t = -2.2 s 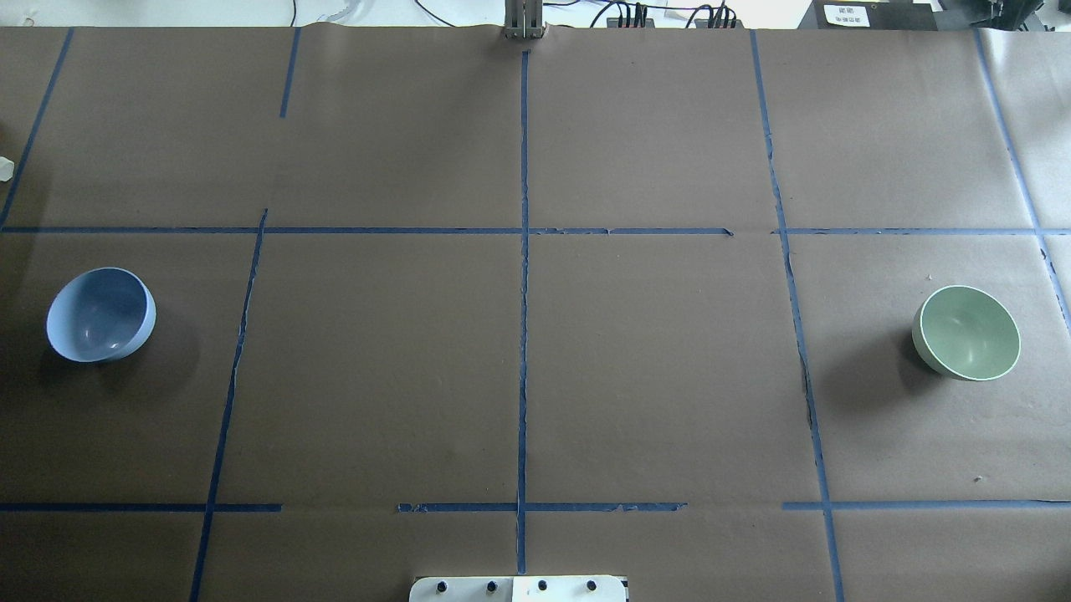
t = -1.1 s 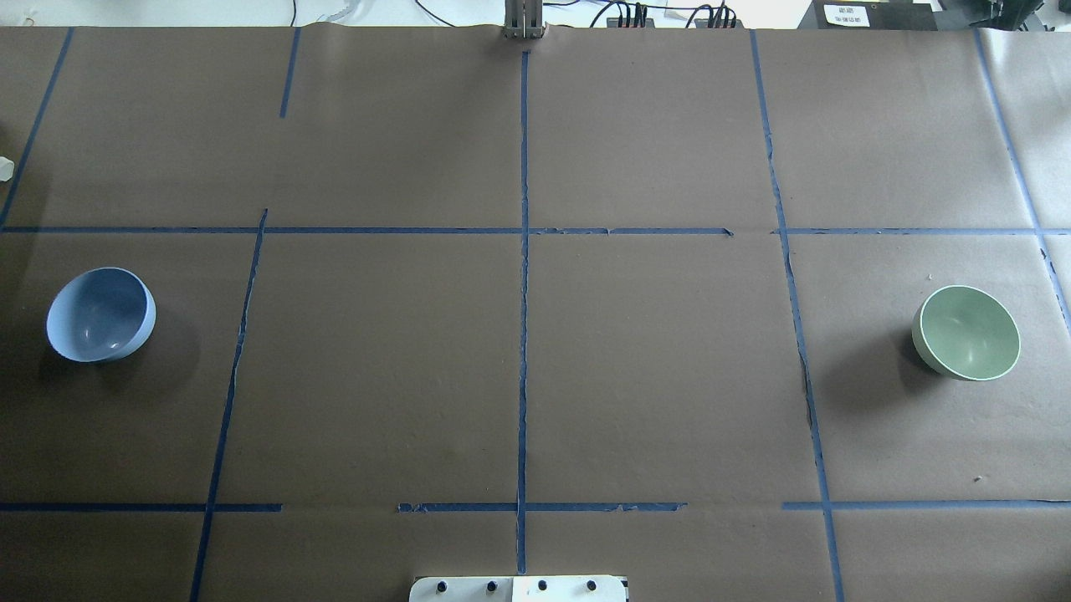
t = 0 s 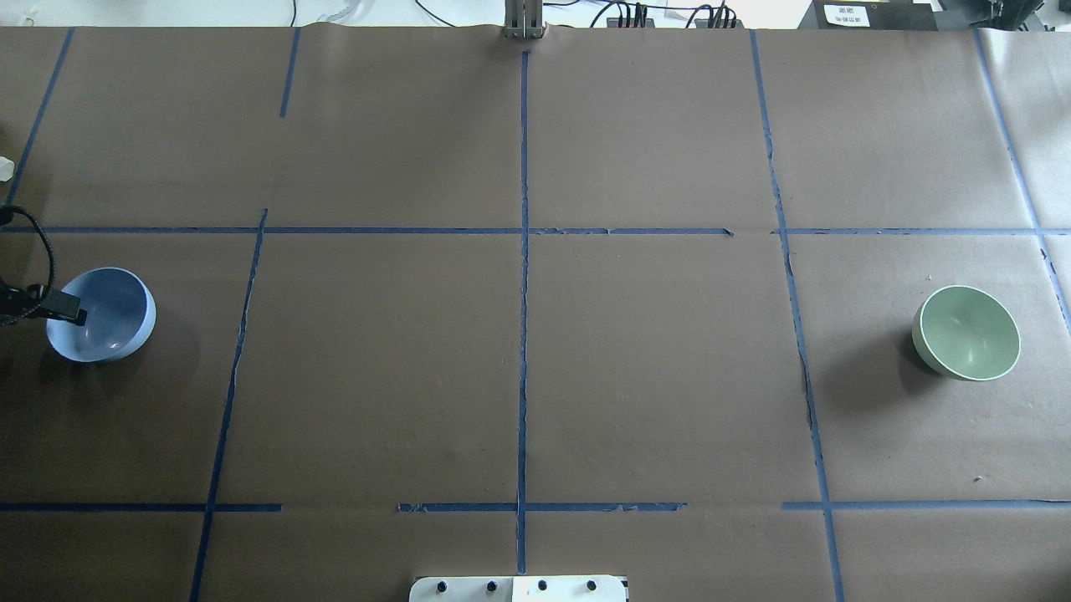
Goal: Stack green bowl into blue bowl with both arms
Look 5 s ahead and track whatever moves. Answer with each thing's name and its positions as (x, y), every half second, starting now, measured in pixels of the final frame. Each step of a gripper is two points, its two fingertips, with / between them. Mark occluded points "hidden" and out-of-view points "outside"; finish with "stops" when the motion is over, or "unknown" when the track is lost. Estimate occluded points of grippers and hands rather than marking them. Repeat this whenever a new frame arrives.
blue bowl: (100, 314) (100, 314) (170, 267) (315, 248) (460, 277) (510, 296) stops
robot's left gripper: (23, 317)/(84, 319) (61, 332)/(89, 333) (109, 308)/(113, 308) (277, 258)/(281, 257) (441, 307)/(445, 306) (474, 322)/(478, 321) (464, 322)/(493, 313) (350, 260)/(410, 243) (91, 193)/(154, 205) outside outside

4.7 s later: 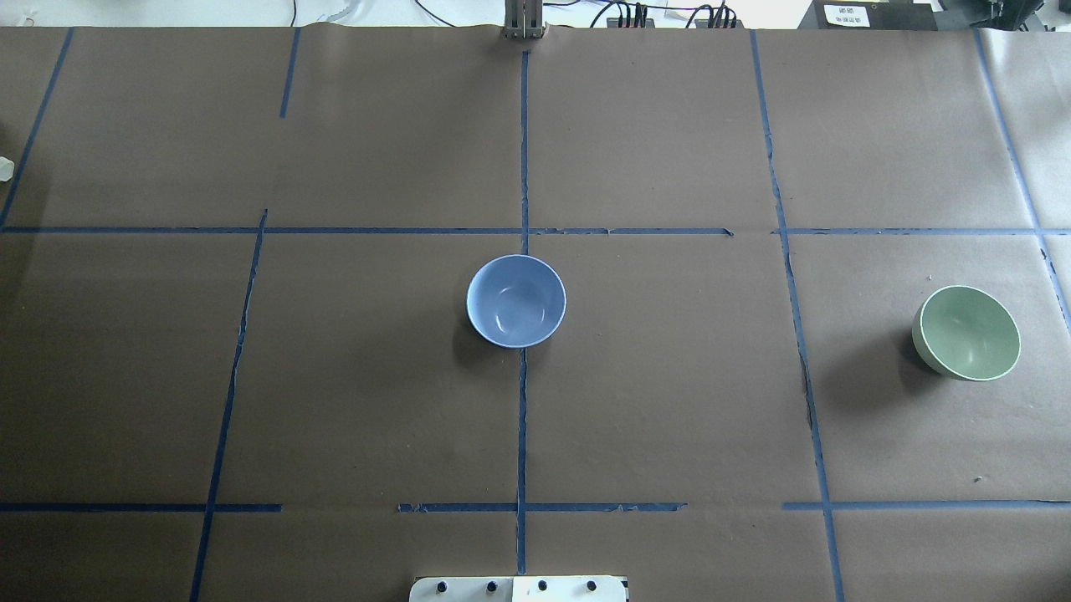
green bowl: (966, 333) (966, 333) (965, 333) (957, 333) (937, 326) (809, 260) (618, 268) (526, 291) (521, 295) stops
robot's right gripper: outside outside (985, 316)/(1040, 317) (976, 337)/(1013, 337) (976, 331)/(979, 331) (854, 279)/(856, 280) (637, 291)/(640, 293) (563, 318)/(565, 319) (552, 318)/(554, 320) (554, 320)/(558, 322) (540, 301)/(580, 321)

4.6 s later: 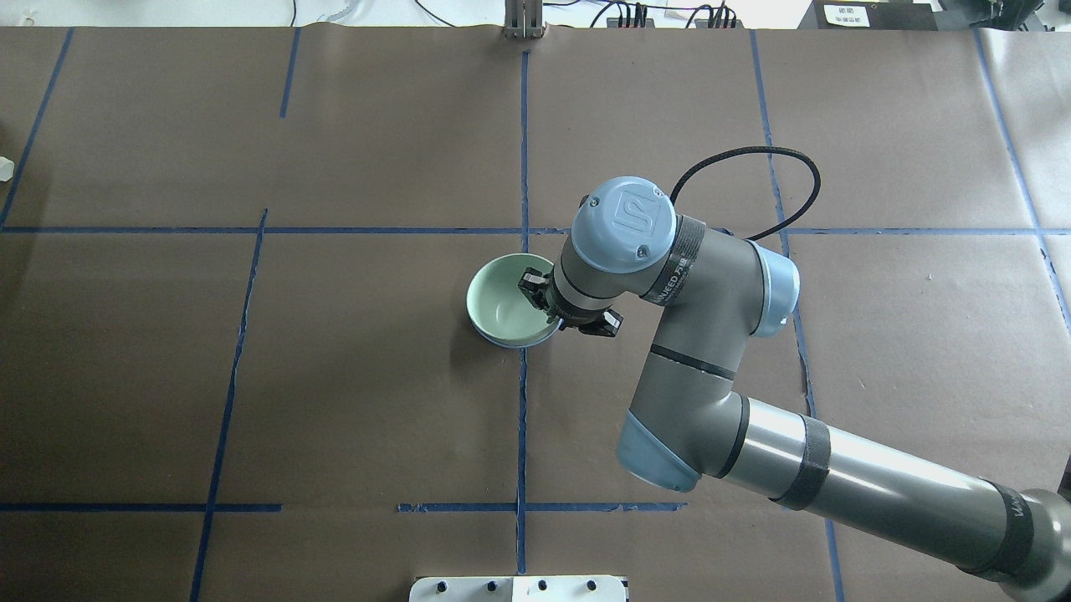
robot's right gripper: (552, 319)/(561, 323) (542, 292)/(586, 314) (655, 220)/(718, 236) (913, 183)/(978, 179) outside outside outside outside stops

